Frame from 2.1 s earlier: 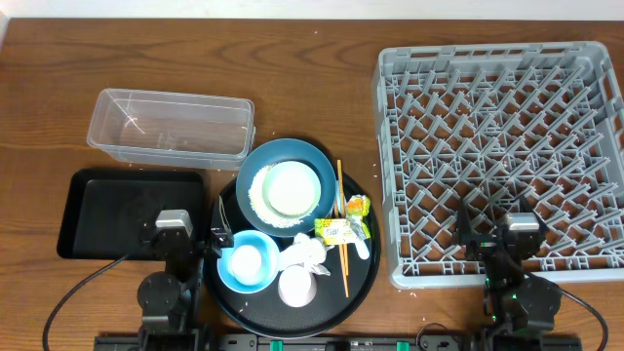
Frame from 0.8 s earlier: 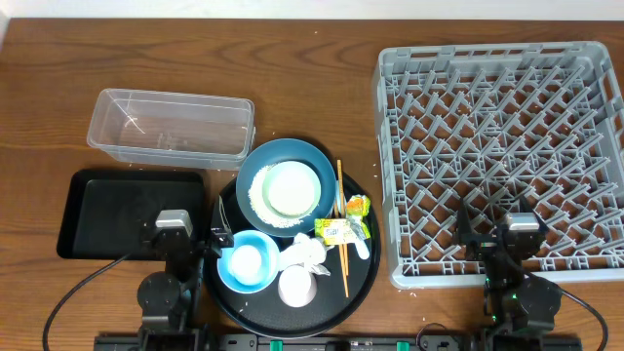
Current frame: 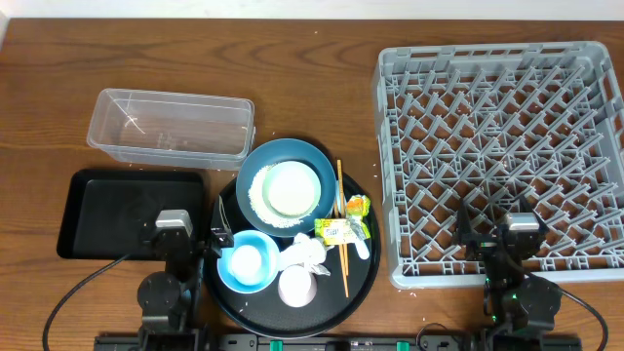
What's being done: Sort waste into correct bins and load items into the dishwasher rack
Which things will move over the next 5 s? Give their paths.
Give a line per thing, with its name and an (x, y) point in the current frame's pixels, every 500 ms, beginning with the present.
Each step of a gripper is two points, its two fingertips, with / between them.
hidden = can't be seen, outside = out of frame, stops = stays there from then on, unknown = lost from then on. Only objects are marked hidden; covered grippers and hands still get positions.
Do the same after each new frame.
robot's left gripper: (169, 201)/(220, 199) (172, 207)/(221, 204) (170, 204)/(220, 197) (176, 206)/(227, 198) (203, 194)/(252, 191) (274, 223)/(319, 234) (297, 252)/(328, 263) (298, 235)/(299, 236) (232, 148)/(233, 148) (200, 129)/(217, 126) (204, 133)/(240, 127)
robot's right gripper: (464, 198)/(519, 197) (467, 198)/(521, 199) (469, 194)/(525, 193) (461, 196)/(513, 201) (460, 197)/(511, 203) (460, 199)/(511, 205) (460, 199)/(511, 205) (460, 199)/(511, 205) (460, 199)/(511, 206) (459, 202)/(510, 209) (459, 204)/(510, 211)

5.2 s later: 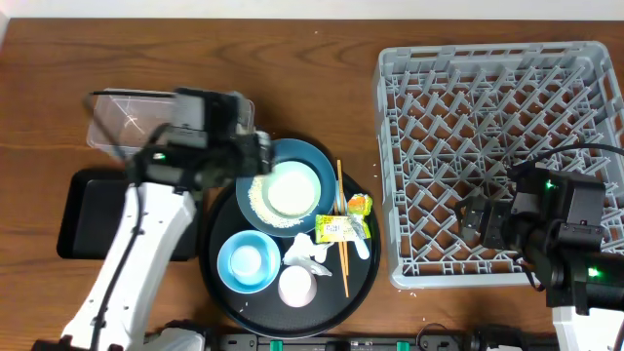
yellow snack wrapper: (346, 220) (347, 219) (350, 214) (351, 208) (352, 199) (314, 145) (210, 97) (174, 111) (184, 128) stops
robot's left gripper: (246, 156)/(284, 155) (325, 216)/(360, 230) (328, 224)/(355, 236) (332, 226)/(347, 233) (333, 212)/(334, 213) (312, 194)/(313, 195) (172, 119)/(173, 118) (151, 125)/(175, 115) (253, 151)/(277, 149) (315, 198)/(337, 201) (316, 203)/(332, 205)

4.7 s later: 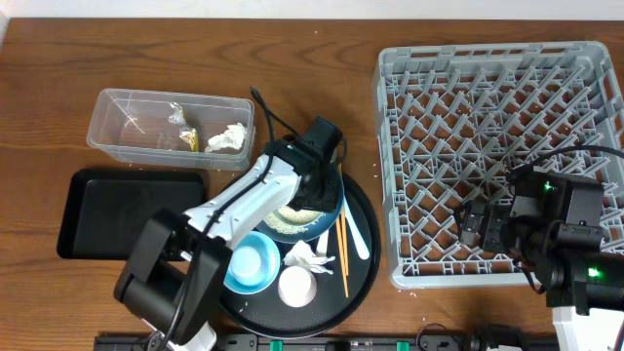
pale green bowl: (298, 196) (296, 194) (289, 191) (240, 185) (190, 194) (173, 186) (166, 182) (160, 177) (153, 173) stops
portion of white rice: (298, 196) (296, 194) (289, 191) (240, 185) (190, 194) (171, 199) (162, 207) (153, 216) (144, 224) stops
robot's left gripper: (316, 202)/(334, 204) (318, 205)/(329, 206) (317, 198)/(318, 198) (269, 179)/(270, 179) (215, 176)/(216, 175) (184, 170)/(185, 169) (160, 161)/(160, 161) stops

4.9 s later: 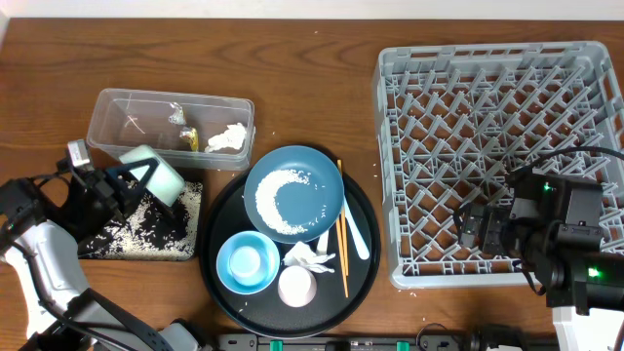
pale green bowl: (153, 175) (151, 182) (151, 183) (153, 179) (155, 178) (156, 175) (158, 175) (166, 146) (237, 156) (275, 174) (299, 186)
robot's left gripper: (155, 162)/(155, 162) (155, 165)/(155, 164) (155, 164)/(154, 164) (156, 168)/(156, 168) (159, 162)/(159, 162) (160, 161)/(160, 161) (162, 162)/(162, 162) (174, 138)/(175, 138) (263, 150)/(264, 150) (315, 183)/(316, 183) (319, 189)/(327, 190)

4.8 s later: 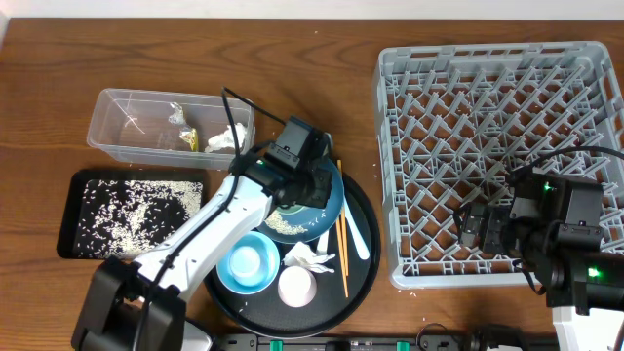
pale pink cup: (297, 286) (297, 286) (297, 286) (297, 286) (297, 286) hidden hidden (297, 285) (293, 273) (318, 229) (424, 175)
robot's left gripper: (323, 189)/(324, 190) (311, 189)/(331, 194) (198, 195)/(229, 187) (123, 231)/(156, 201) stops
robot's right gripper: (458, 211)/(508, 219) (457, 213)/(508, 221) (452, 203)/(498, 208) (364, 238)/(401, 211) (299, 272)/(325, 235) (281, 290)/(304, 250) (283, 290)/(303, 260) (288, 286)/(303, 263) (278, 280)/(294, 257) (304, 228)/(324, 208) (429, 146)/(458, 144)

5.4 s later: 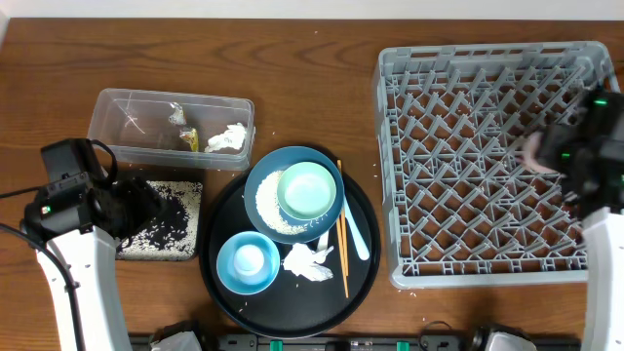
pale pink cup: (542, 152) (605, 179) (607, 186) (608, 188) (608, 189) (610, 191) (613, 191) (611, 186) (608, 187) (603, 192) (599, 196)
robot's right gripper: (557, 133)/(587, 145) outside outside outside outside outside outside outside outside outside (584, 144)/(614, 168)

